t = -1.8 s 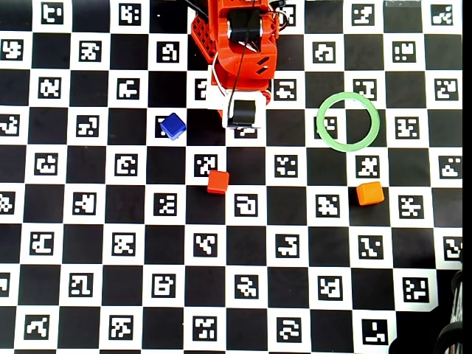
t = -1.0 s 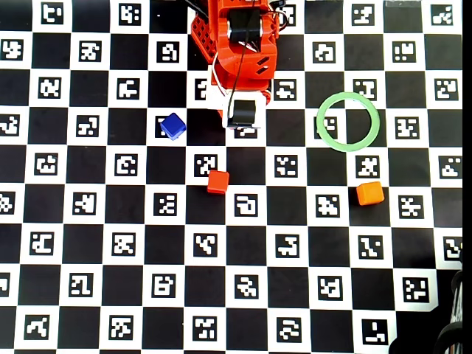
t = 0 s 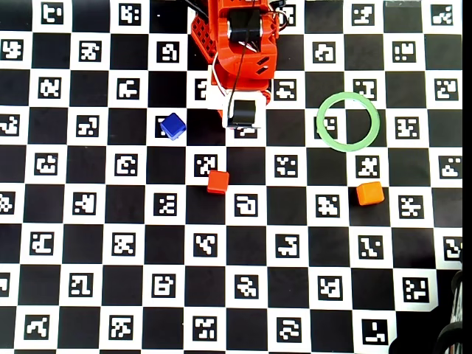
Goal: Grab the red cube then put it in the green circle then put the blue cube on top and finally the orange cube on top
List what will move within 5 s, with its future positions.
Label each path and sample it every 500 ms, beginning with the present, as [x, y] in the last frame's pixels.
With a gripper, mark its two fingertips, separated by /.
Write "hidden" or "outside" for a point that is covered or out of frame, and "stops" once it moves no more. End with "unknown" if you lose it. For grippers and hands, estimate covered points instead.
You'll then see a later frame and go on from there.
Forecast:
red robot gripper: [247, 111]/[240, 111] [247, 111]/[241, 111] [248, 111]/[241, 111] [246, 125]/[241, 122] [246, 132]/[243, 127] [240, 153]/[240, 141] [223, 193]/[226, 162] [215, 212]/[219, 169] [216, 215]/[219, 170] stops

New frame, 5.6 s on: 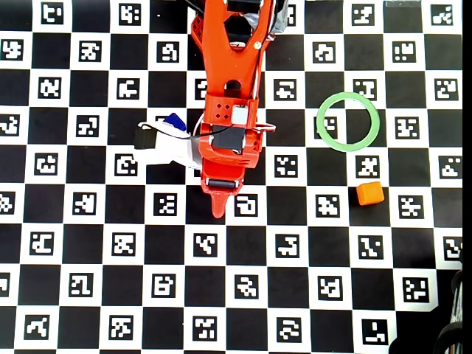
red robot gripper: [218, 218]/[221, 171] [219, 206]/[221, 172] [220, 195]/[221, 172] [220, 192]/[221, 173] [222, 191]/[223, 171] [245, 170]/[246, 150] [293, 155]/[294, 133] [342, 139]/[342, 116] [355, 134]/[354, 112] [359, 133]/[358, 111] [360, 132]/[359, 110]

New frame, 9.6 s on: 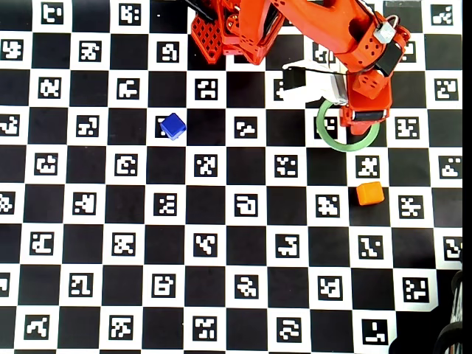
red robot gripper: [354, 128]/[353, 107] [354, 128]/[353, 107] [353, 131]/[353, 110] [356, 144]/[353, 108] [354, 145]/[351, 106] [353, 142]/[351, 105] [340, 152]/[339, 114] [301, 178]/[303, 140] [236, 181]/[240, 141] [190, 165]/[196, 126] [178, 155]/[182, 115]

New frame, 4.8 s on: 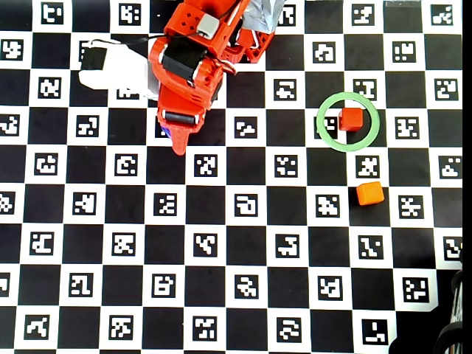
red robot gripper: [179, 154]/[184, 115] [177, 156]/[179, 114] [174, 159]/[176, 115] [172, 162]/[174, 116] [173, 162]/[173, 116] [177, 161]/[173, 116] [182, 159]/[171, 116] [188, 158]/[170, 117] [194, 158]/[169, 117] [199, 157]/[168, 117] [193, 149]/[168, 117]

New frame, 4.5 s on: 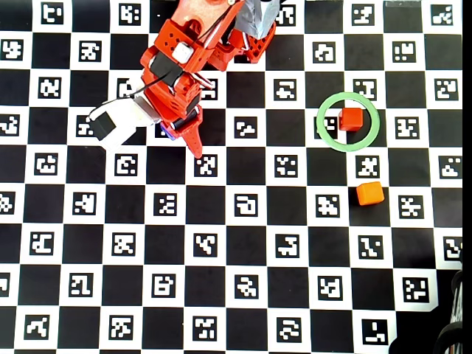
blue cube: [173, 126] [173, 126] [173, 126] [174, 125] [175, 125] hidden hidden hidden [344, 118] [360, 123] [363, 122]
red robot gripper: [199, 157]/[168, 117] [193, 149]/[168, 117] [186, 141]/[168, 117] [182, 134]/[168, 117] [183, 135]/[171, 116] [214, 137]/[207, 117] [253, 139]/[252, 118] [298, 137]/[300, 115] [347, 132]/[347, 108] [364, 136]/[363, 112] [368, 135]/[366, 111]

